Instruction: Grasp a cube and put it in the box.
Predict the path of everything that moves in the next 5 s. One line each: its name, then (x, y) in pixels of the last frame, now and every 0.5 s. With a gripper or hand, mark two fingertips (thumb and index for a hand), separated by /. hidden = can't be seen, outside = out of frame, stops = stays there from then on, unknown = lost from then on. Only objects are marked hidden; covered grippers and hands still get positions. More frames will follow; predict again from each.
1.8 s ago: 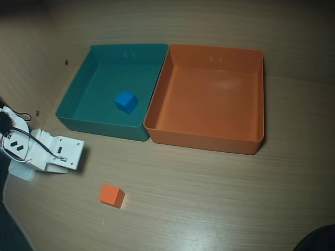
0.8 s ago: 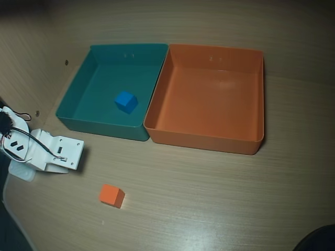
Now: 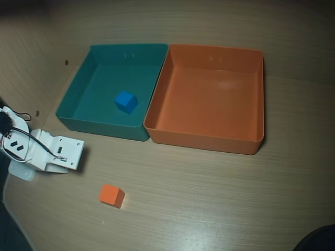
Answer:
gripper: (69, 174)/(69, 174) (69, 174)/(69, 174) (61, 167)/(61, 167) (72, 162)/(72, 162) (85, 178)/(85, 178) (90, 198)/(90, 198) (98, 203)/(98, 203) (99, 203)/(107, 171) (100, 204)/(114, 152) (107, 212)/(119, 163) (107, 214)/(119, 166)

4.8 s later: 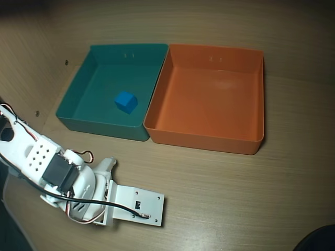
orange cube: hidden hidden hidden hidden (146, 189) (154, 141) (163, 93) (172, 75) (181, 78) (184, 84) (185, 92)
gripper: (107, 214)/(119, 166) (109, 215)/(117, 180) (111, 212)/(115, 196) (121, 216)/(124, 199) (147, 205)/(150, 185) (155, 122)/(153, 106) (159, 77)/(152, 67) (184, 93)/(176, 83) (189, 89)/(182, 79) (188, 91)/(174, 69) (186, 90)/(169, 62)

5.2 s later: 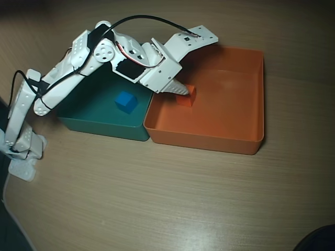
orange cube: (186, 95) (186, 95) (186, 95) (186, 95) (186, 95) (186, 95) (189, 114) (179, 148) (166, 184) (159, 206) (159, 206)
human hand: outside outside outside outside outside (181, 106)/(196, 86) (187, 125)/(199, 98) outside outside outside outside
gripper: (187, 91)/(172, 65) (180, 93)/(172, 77) (177, 91)/(177, 91) (168, 99)/(168, 99) (121, 95)/(121, 95) (113, 89)/(113, 89) (113, 92)/(113, 92) (113, 92)/(113, 92) (113, 92)/(113, 92) (113, 94)/(113, 94) (128, 153)/(128, 153)

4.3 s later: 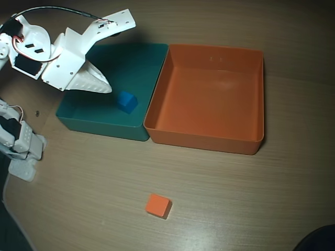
gripper: (113, 92)/(113, 92) (111, 122)/(111, 122) (153, 188)/(153, 188) (155, 203)/(155, 203) (155, 216)/(160, 198) (151, 215)/(167, 163) (152, 219)/(166, 171) (149, 225)/(163, 179) (162, 226)/(175, 178) (160, 225)/(173, 179) (158, 225)/(171, 179)

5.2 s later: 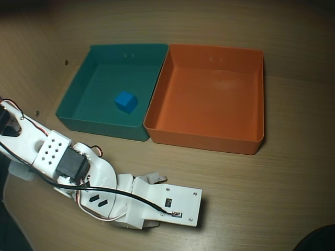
orange cube: hidden hidden (171, 213) (177, 170) (180, 99) (180, 76) (188, 89) (191, 106) (192, 106) (194, 106) (195, 106)
gripper: (158, 225)/(171, 180) (161, 227)/(166, 210) (163, 227)/(168, 210) (180, 204)/(185, 184) (190, 110)/(187, 96) (190, 93)/(184, 82) (197, 99)/(190, 88) (196, 100)/(186, 83) (191, 98)/(175, 69) (195, 100)/(183, 78) (195, 100)/(195, 100)

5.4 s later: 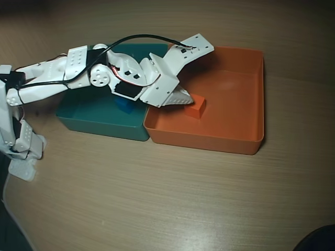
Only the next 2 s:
gripper: (195, 99)/(195, 99) (155, 106)/(155, 106) (102, 160)/(102, 160) (88, 172)/(88, 172) (84, 173)/(84, 173)

